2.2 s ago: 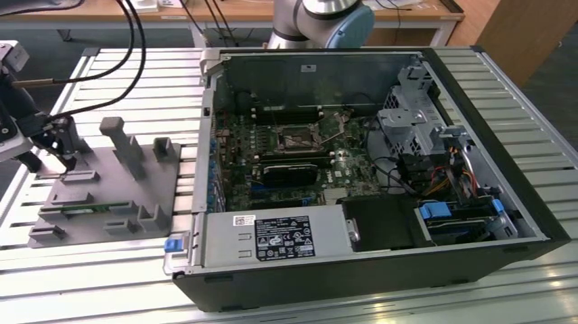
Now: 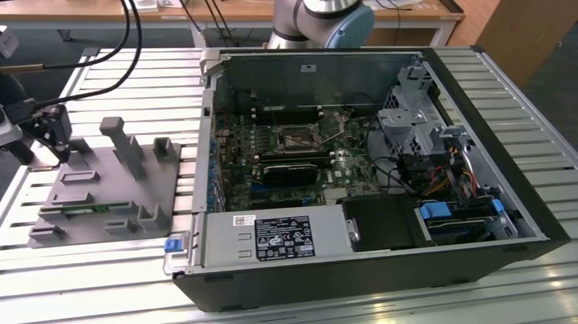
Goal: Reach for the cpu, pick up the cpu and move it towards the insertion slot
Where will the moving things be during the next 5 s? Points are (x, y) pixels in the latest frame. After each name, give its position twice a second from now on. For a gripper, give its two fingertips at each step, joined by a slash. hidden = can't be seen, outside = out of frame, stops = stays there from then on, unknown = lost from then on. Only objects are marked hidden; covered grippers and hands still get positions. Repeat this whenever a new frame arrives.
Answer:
silver square CPU: (43, 158) (41, 155) (38, 152) (33, 145) (27, 140) (22, 136) (16, 131) (11, 125) (6, 115) (2, 106) hidden
black two-finger gripper: (26, 162)/(63, 159) (23, 159)/(61, 156) (20, 155)/(58, 152) (13, 149)/(53, 146) (7, 143)/(48, 141) (1, 139)/(44, 137) (0, 134)/(39, 131) (0, 128)/(34, 124) (0, 118)/(26, 115) (0, 108)/(18, 105) outside

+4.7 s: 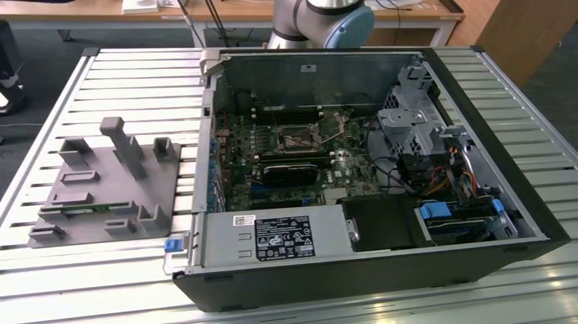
silver square CPU: (0, 102) hidden hidden (0, 78) (5, 78) (11, 78) (22, 78) (31, 78) (40, 78) (49, 78) (58, 78)
black two-finger gripper: (0, 104)/(15, 102) outside outside (0, 80)/(13, 78) (0, 81)/(25, 78) (0, 81)/(36, 78) (2, 81)/(47, 78) (10, 82)/(57, 79) (19, 82)/(66, 79) (28, 81)/(74, 79) (38, 81)/(83, 79)

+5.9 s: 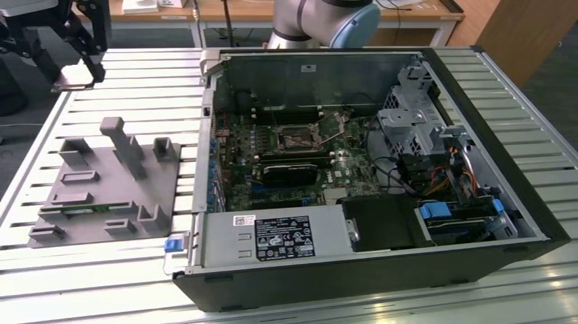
silver square CPU: (74, 77) (81, 77) (87, 77) (94, 76) (101, 76) (109, 76) (117, 76) (129, 74) (145, 74) (164, 73) (179, 72)
black two-finger gripper: (54, 80)/(98, 79) (61, 80)/(105, 79) (67, 80)/(111, 79) (73, 80)/(117, 78) (81, 80)/(125, 78) (88, 80)/(132, 78) (96, 80)/(140, 78) (109, 79)/(152, 78) (125, 78)/(168, 77) (144, 77)/(186, 76) (159, 75)/(200, 74)

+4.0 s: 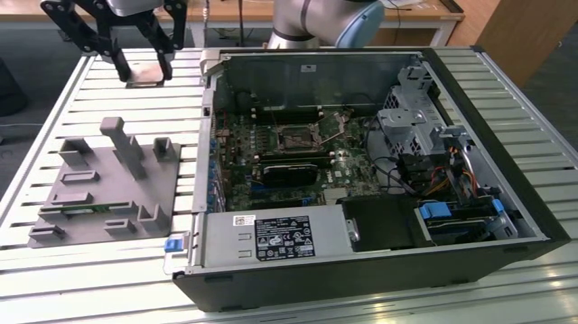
silver square CPU: (145, 74) (164, 73) (179, 72) (188, 71) (195, 69) (202, 69) (208, 68) (213, 68) (218, 68) (224, 67) (231, 67)
black two-finger gripper: (125, 78)/(168, 77) (144, 77)/(186, 76) (159, 75)/(200, 74) (167, 74)/(209, 73) (175, 74)/(216, 72) (182, 73)/(222, 71) (188, 73)/(228, 71) (193, 73)/(233, 71) (198, 73)/(238, 71) (203, 72)/(243, 70) (211, 71)/(250, 70)

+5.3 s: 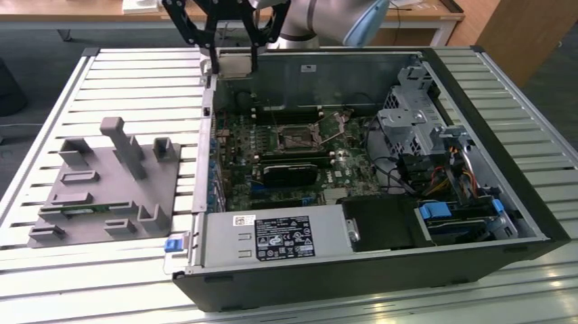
silver square CPU: (235, 67) (243, 66) (250, 65) (258, 64) (266, 63) (271, 61) (276, 58) (281, 56) (286, 54) (292, 52) (296, 49)
black two-finger gripper: (215, 71)/(255, 69) (223, 70)/(262, 69) (231, 69)/(270, 68) (239, 68)/(277, 67) (247, 67)/(285, 66) (253, 65)/(291, 64) (258, 63)/(295, 62) (263, 61)/(300, 60) (268, 59)/(305, 58) (274, 57)/(310, 56) (278, 53)/(314, 52)

